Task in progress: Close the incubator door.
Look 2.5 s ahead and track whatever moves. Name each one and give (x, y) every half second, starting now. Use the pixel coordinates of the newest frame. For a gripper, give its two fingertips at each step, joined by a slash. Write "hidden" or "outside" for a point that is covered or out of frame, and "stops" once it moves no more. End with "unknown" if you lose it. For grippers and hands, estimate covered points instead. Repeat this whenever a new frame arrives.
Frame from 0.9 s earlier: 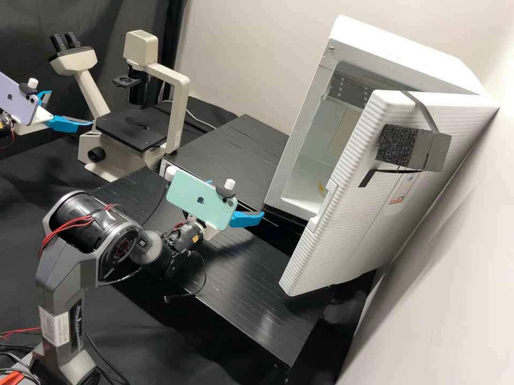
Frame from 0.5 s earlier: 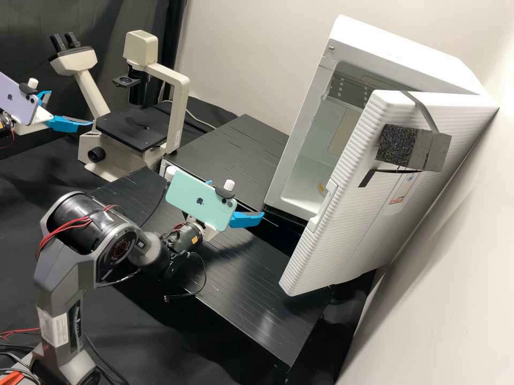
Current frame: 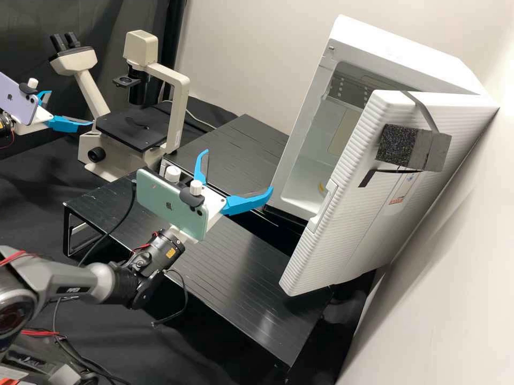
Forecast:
white ribbed incubator door: (384, 185) (384, 185) (384, 184) (380, 179) (369, 163) (368, 155)
right gripper: (208, 150)/(272, 187) (253, 182)/(309, 240) (282, 207)/(331, 274) (276, 208)/(323, 267) (237, 167)/(293, 211) (223, 159)/(282, 200)

